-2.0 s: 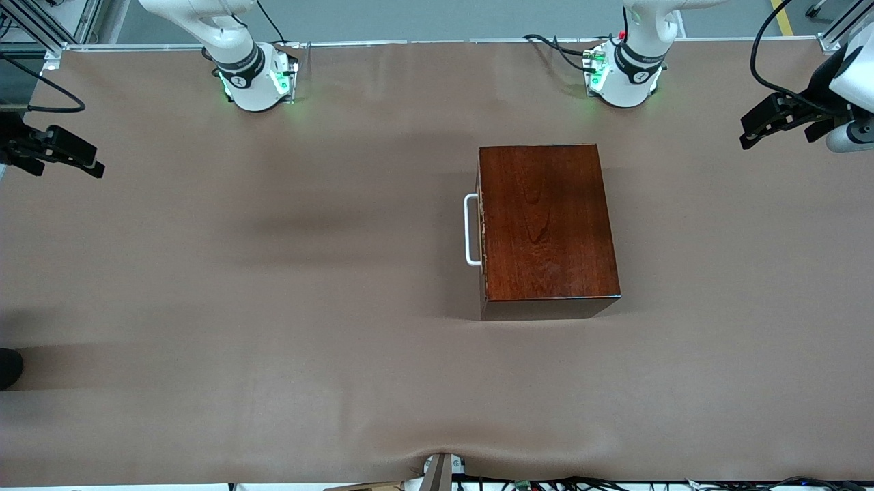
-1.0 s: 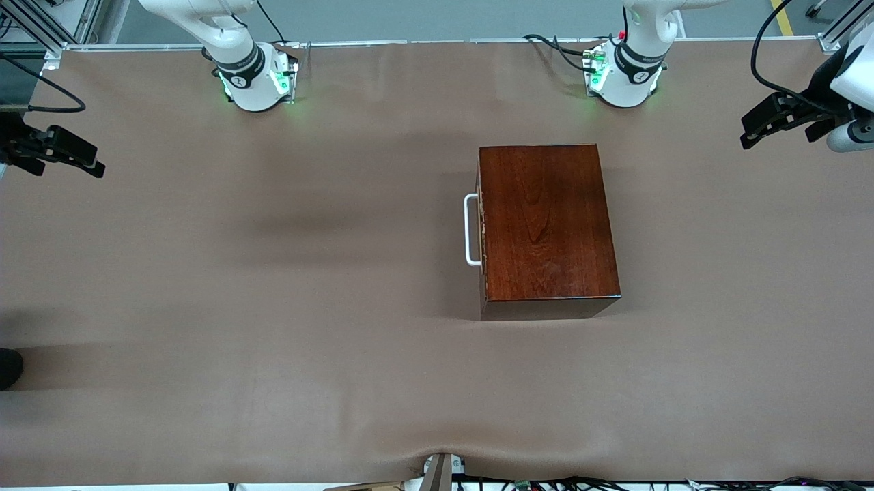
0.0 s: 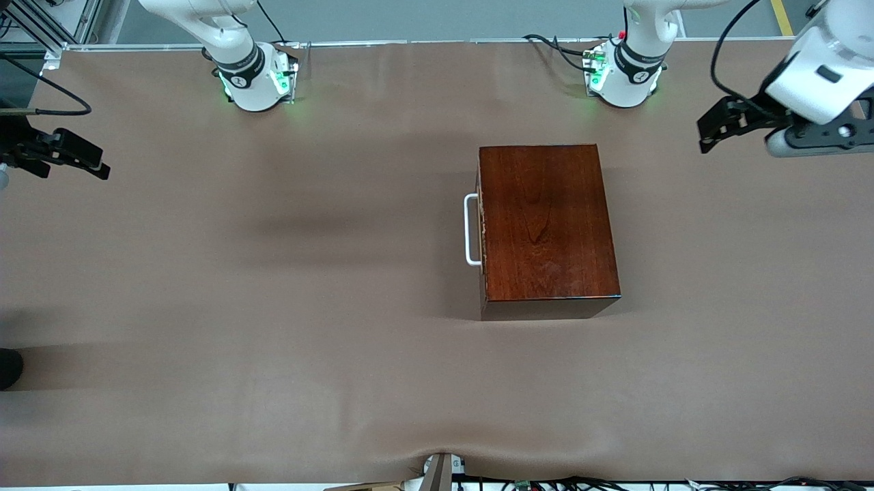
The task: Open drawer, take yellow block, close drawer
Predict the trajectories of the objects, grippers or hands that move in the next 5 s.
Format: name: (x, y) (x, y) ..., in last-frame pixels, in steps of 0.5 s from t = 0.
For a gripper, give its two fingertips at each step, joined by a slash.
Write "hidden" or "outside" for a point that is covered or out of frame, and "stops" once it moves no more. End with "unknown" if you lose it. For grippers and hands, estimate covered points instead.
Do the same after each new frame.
wooden drawer with white handle: (538, 230) (538, 230) (538, 230) (538, 230) (538, 230) (538, 230) (536, 230) (528, 230) (515, 231) (498, 232) (490, 232)
yellow block: hidden hidden hidden hidden hidden hidden hidden hidden (482, 232) (465, 233) (457, 233)
robot's left gripper: (703, 149)/(764, 145) (597, 163)/(653, 160) (495, 185)/(546, 186) (434, 210)/(478, 208) (431, 221)/(470, 218) (436, 227)/(472, 224) (432, 234)/(468, 229) (419, 239)/(455, 232) (406, 240)/(443, 233) (390, 239)/(428, 233) (379, 237)/(418, 231)
robot's right gripper: (50, 173)/(106, 174) (51, 173)/(107, 174) (55, 174)/(111, 174) (63, 178)/(119, 178) (73, 193)/(128, 192) (80, 203)/(134, 203) (104, 209)/(157, 211) (132, 219)/(185, 218) (143, 225)/(196, 217) (146, 234)/(197, 213) (153, 242)/(199, 209)

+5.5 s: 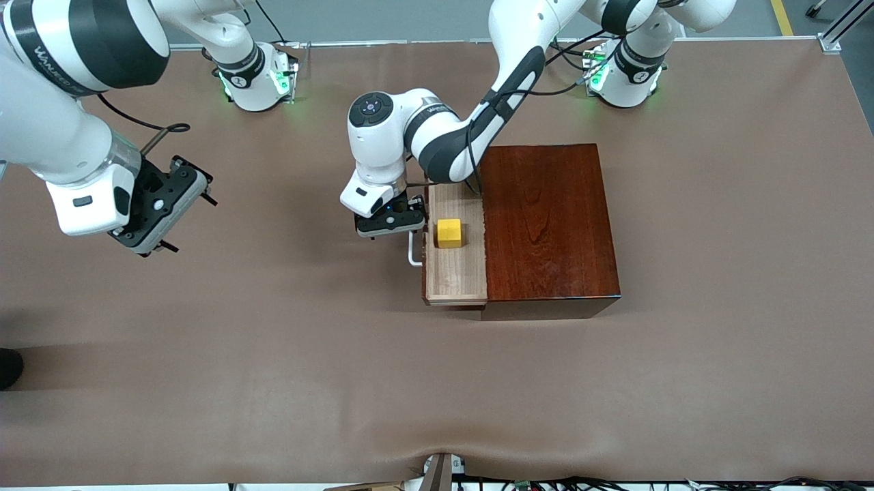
yellow block: (449, 233) (449, 233) (448, 233) (448, 233) (448, 233) (448, 233) (448, 233) (448, 234) (449, 234) (446, 212) (379, 217)
robot's left gripper: (373, 236)/(411, 230) (365, 232)/(406, 226) (471, 229)/(523, 213) (624, 215)/(683, 199) (707, 194)/(768, 182) (727, 188)/(788, 176) (730, 171)/(790, 161) (727, 165)/(787, 156) (718, 151)/(779, 148) stops
robot's right gripper: (175, 246)/(211, 204) (192, 248)/(218, 201) (241, 245)/(254, 196) (345, 239)/(342, 194) (425, 232)/(421, 191) (451, 241)/(445, 203) (452, 249)/(447, 211) (456, 247)/(451, 218) (456, 246)/(452, 224) (460, 229)/(454, 206) (407, 220)/(406, 194)

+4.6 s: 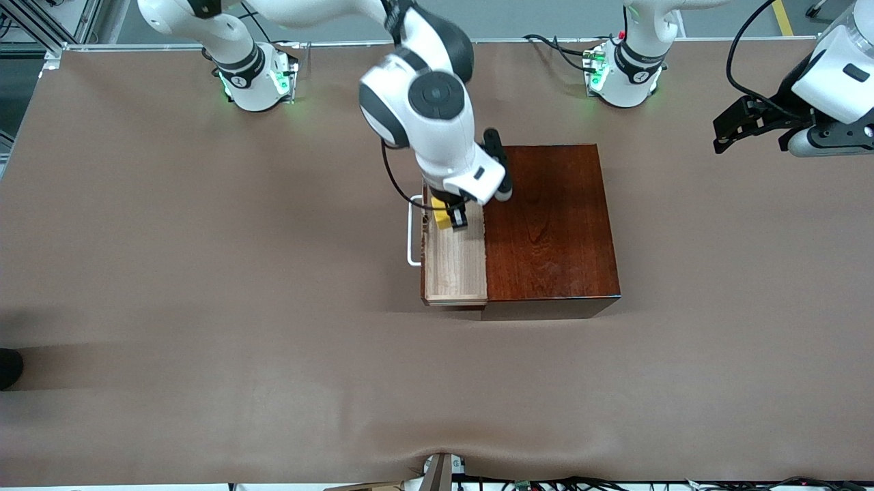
yellow block: (445, 209) (370, 218) (307, 246) (245, 277) (184, 308) (183, 322) stops
robot's right gripper: (458, 224)/(453, 202) (391, 225)/(391, 199) (250, 276)/(262, 249) (184, 303)/(196, 278) (176, 323)/(183, 300) (189, 335)/(194, 313) (186, 342)/(193, 314) (160, 354)/(172, 315) (110, 333)/(132, 287) (60, 252)/(104, 209) (31, 198)/(87, 170)

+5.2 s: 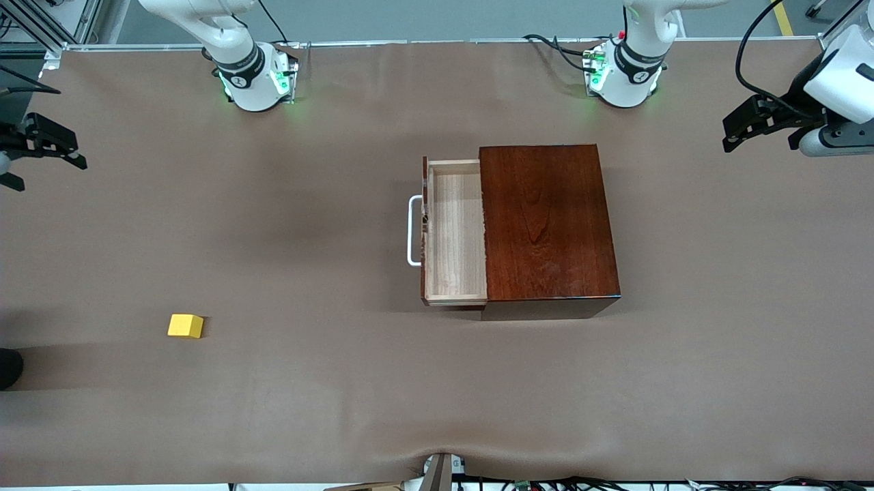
wooden drawer with white handle: (481, 232) (481, 232) (481, 232) (481, 232) (481, 232) (481, 232) (481, 232) (490, 232) (498, 232) (505, 232) (518, 231)
robot's left gripper: (727, 147)/(788, 145) (729, 147)/(790, 144) (722, 147)/(783, 145) (556, 157)/(611, 155) (408, 195)/(452, 183) (367, 218)/(403, 201) (367, 233)/(398, 213) (374, 233)/(403, 211) (395, 240)/(423, 214) (412, 240)/(438, 212) (429, 248)/(453, 217)
robot's right gripper: (25, 185)/(83, 165) (19, 171)/(78, 167) (43, 164)/(99, 169) stops

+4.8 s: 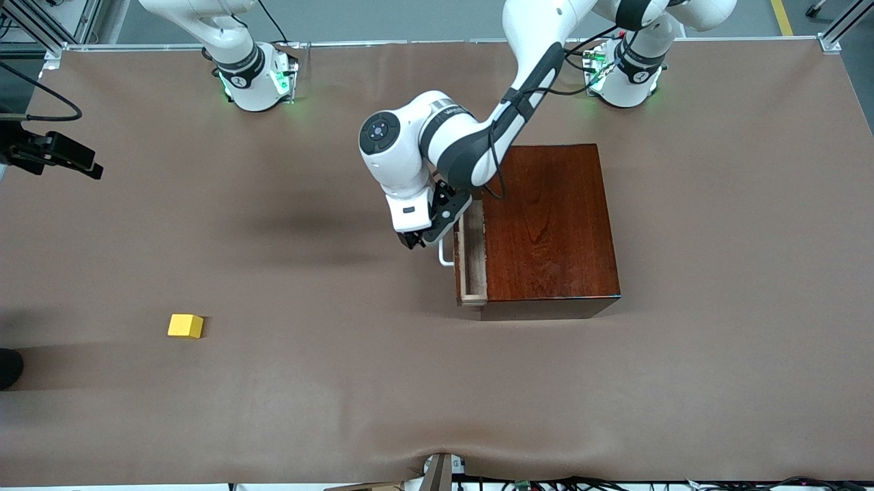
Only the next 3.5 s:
wooden drawer with white handle: (512, 232) (524, 230) (535, 230) stops
robot's left gripper: (422, 244)/(447, 214) (435, 249)/(458, 218) (448, 253)/(469, 221) (453, 256)/(473, 223) (455, 257)/(476, 224) (455, 250)/(482, 216) (592, 233)/(633, 199) (714, 210)/(767, 188)

